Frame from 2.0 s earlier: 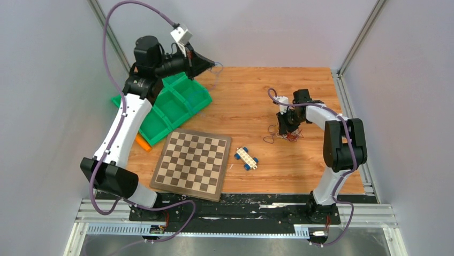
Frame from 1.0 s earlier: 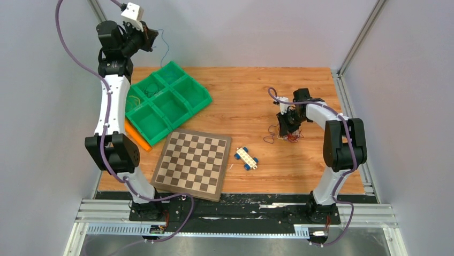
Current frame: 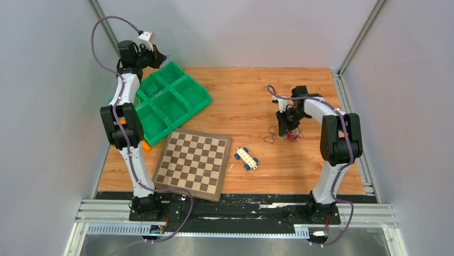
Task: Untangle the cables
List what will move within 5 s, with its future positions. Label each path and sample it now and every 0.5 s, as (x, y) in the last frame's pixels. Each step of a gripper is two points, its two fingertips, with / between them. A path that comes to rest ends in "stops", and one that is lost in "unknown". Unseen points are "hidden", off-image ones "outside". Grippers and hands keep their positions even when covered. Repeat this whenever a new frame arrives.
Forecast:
yellow cable: (287, 135) (286, 134) (277, 123) (265, 124) (262, 130) (262, 128) (262, 123) (242, 83) (203, 51) (163, 47) (134, 76)
white cable: (287, 135) (285, 134) (276, 122) (265, 124) (262, 131) (262, 130) (263, 126) (272, 134) (279, 127) (282, 128) (288, 129)
dark purple cable: (278, 135) (278, 135) (273, 128) (266, 126) (262, 134) (261, 136) (263, 133) (274, 136) (286, 134) (286, 132) (291, 132)
red cable: (292, 136) (289, 136) (280, 124) (268, 126) (265, 132) (266, 131) (268, 128) (280, 139) (290, 139) (293, 139) (299, 138)
robot's left gripper: (166, 57)/(166, 57) (165, 71)/(175, 72) (187, 68)/(196, 80) (245, 115)/(245, 126) (257, 114)/(258, 126) (262, 118)/(262, 120) (254, 112)/(254, 112) (225, 56)/(225, 56) (161, 2)/(161, 2) outside outside
robot's right gripper: (280, 135)/(281, 134) (277, 134)/(278, 134) (269, 118)/(269, 118) (254, 124)/(254, 124) (253, 128)/(253, 128) (254, 130)/(254, 129) (259, 127)/(260, 125) (272, 139)/(273, 138) (281, 140)/(282, 139) (285, 139)/(285, 138) (291, 138)/(291, 137)

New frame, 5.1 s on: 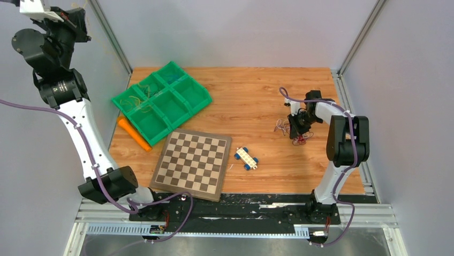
yellow cable: (126, 83) (122, 84) (117, 83) (109, 72) (114, 78) (126, 98) (129, 103) (131, 102) (131, 102) hidden (131, 102)
white cable: (289, 129) (289, 129) (289, 129) (289, 129) (289, 129) (289, 129) (289, 129) (289, 129) (285, 126) (271, 115) (256, 121)
dark purple cable: (292, 132) (292, 132) (292, 132) (292, 132) (292, 132) (292, 132) (292, 132) (292, 132) (288, 129) (274, 118) (257, 123)
red cable: (300, 138) (300, 138) (300, 138) (300, 138) (300, 138) (300, 138) (300, 138) (300, 138) (295, 134) (281, 122) (263, 123)
robot's left gripper: (81, 8)/(81, 8) (84, 15)/(84, 15) (80, 23)/(80, 23) outside (78, 26)/(78, 26) (107, 63)/(107, 63) (123, 83)/(123, 83) (131, 102)/(132, 101) (118, 88)/(131, 82) (190, 72)/(199, 86) (246, 108)/(246, 121)
robot's right gripper: (291, 138)/(291, 137) (291, 138)/(291, 137) (291, 138)/(291, 137) (291, 138)/(291, 137) (291, 138)/(291, 137) (290, 137)/(291, 137) (290, 138)/(291, 138) (290, 138)/(291, 138) (289, 138)/(290, 138) (273, 122)/(273, 121) (257, 128)/(257, 127)

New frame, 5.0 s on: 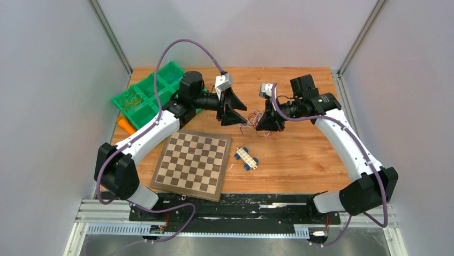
white cable: (255, 122) (255, 120) (254, 118) (252, 114) (241, 97) (225, 73) (209, 57) (173, 45) (154, 46) (192, 56) (179, 62)
dark purple cable: (256, 124) (257, 122) (257, 121) (262, 119) (280, 119) (297, 125) (295, 127) stops
red cable: (262, 123) (262, 122) (262, 121) (267, 120) (287, 123) (304, 129) (304, 133) stops
robot's left gripper: (246, 109)/(247, 121) (239, 111)/(241, 122) (238, 114)/(240, 119) (243, 120)/(243, 120) (212, 84)/(212, 84) (180, 36)/(180, 36) (163, 13)/(163, 13) outside outside outside (151, 8)/(151, 8)
robot's right gripper: (256, 128)/(256, 128) (257, 128)/(257, 127) (256, 127)/(256, 127) (256, 125)/(256, 124) (290, 124)/(290, 124) (297, 132)/(298, 131) (294, 133)/(295, 133) (300, 138)/(301, 137) stops

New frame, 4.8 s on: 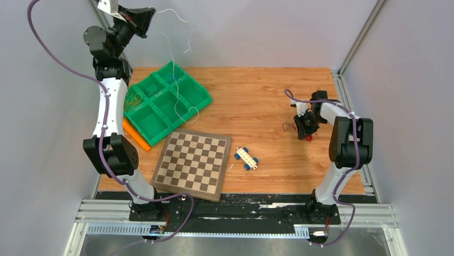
white cable: (177, 62) (181, 60) (168, 46) (167, 51) (186, 58) (190, 85) (191, 92) (194, 94) stops
robot's left gripper: (153, 7)/(153, 7) outside outside outside (159, 12)/(159, 12) (173, 63)/(173, 63) (179, 79)/(179, 79) (191, 87)/(191, 87) (186, 80)/(195, 89) (190, 86)/(197, 93) (194, 96)/(196, 97)

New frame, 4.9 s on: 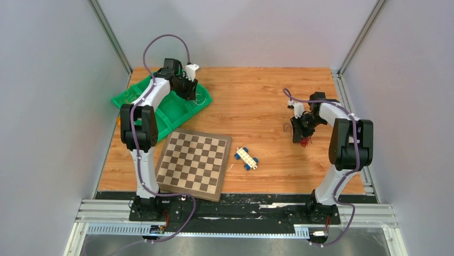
dark purple cable: (295, 132) (282, 131) (266, 127) (253, 120) (251, 112) (241, 101) (224, 88) (208, 73) (140, 63) (112, 23) (141, 43)
red cable: (304, 140) (290, 136) (268, 125) (257, 117) (263, 114) (281, 125) (288, 131) (294, 132) (298, 133) stops
robot's left gripper: (192, 96)/(196, 98) (189, 88)/(195, 92) (209, 91)/(215, 103) (233, 118)/(236, 132) (243, 118)/(243, 118) (197, 78)/(197, 78) (166, 45)/(166, 45) (141, 18)/(141, 18) outside outside (119, 6)/(119, 6)
robot's right gripper: (294, 141)/(295, 141) (280, 136)/(280, 136) (262, 129)/(262, 129) (251, 121)/(251, 121) (250, 118)/(250, 118) (282, 130)/(283, 130) (291, 140)/(292, 139) (294, 141)/(295, 141) (299, 141)/(299, 141) stops

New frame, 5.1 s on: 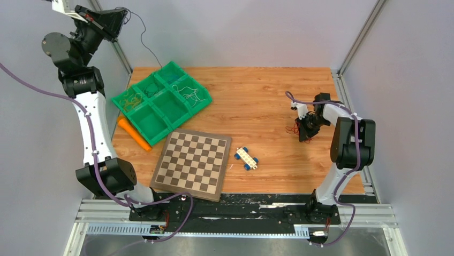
dark purple cable: (147, 47) (154, 76) (168, 88) (171, 107) (172, 111) (172, 111) (172, 111) (172, 111) hidden hidden (172, 111)
red cable: (299, 132) (299, 132) (299, 132) (299, 132) (299, 134) (298, 136) (293, 132) (262, 115) (256, 121) (241, 109) (186, 64)
robot's left gripper: (123, 9)/(123, 9) (140, 38)/(140, 38) (157, 65)/(157, 65) (166, 93)/(166, 93) (164, 108)/(164, 108) (172, 103)/(172, 103) (167, 99)/(179, 107) (213, 87)/(220, 102) (250, 120)/(250, 126) (241, 110)/(241, 110) (186, 34)/(186, 34)
robot's right gripper: (300, 140)/(301, 140) (300, 140)/(301, 140) (300, 141)/(301, 140) (300, 141)/(301, 140) (301, 144)/(301, 144) (301, 146)/(301, 145) (296, 142)/(296, 142) (259, 126)/(259, 126) (252, 132)/(252, 132) (268, 136)/(268, 135) (293, 144)/(294, 144)

